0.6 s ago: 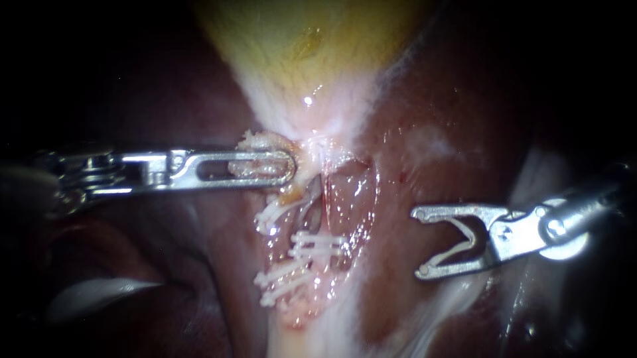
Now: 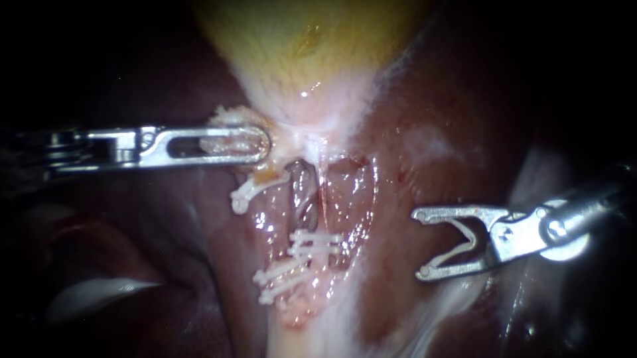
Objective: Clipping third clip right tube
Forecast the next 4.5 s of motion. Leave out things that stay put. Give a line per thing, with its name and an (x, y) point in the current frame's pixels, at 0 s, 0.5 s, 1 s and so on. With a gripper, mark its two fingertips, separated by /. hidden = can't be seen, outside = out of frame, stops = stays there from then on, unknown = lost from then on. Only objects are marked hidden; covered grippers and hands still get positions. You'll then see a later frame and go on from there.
white surgical clip: (452, 242) (435, 237) (418, 233) (372, 194) (340, 182) (324, 184) (316, 188) (311, 192) (306, 190) (317, 183)
pale cut duct stump: (253, 142) (246, 137) (240, 132) stops
left gripper: (270, 144)/(267, 139) (264, 139)/(261, 135) (258, 134)/(255, 130) stops
right gripper: (413, 214)/(417, 274) (398, 210)/(399, 268) (383, 206)/(380, 261) (343, 174)/(331, 219) (310, 163)/(297, 204) (294, 165)/(282, 206) (284, 171)/(277, 211) (276, 177)/(274, 215) (267, 186)/(264, 203) (278, 181)/(280, 192)

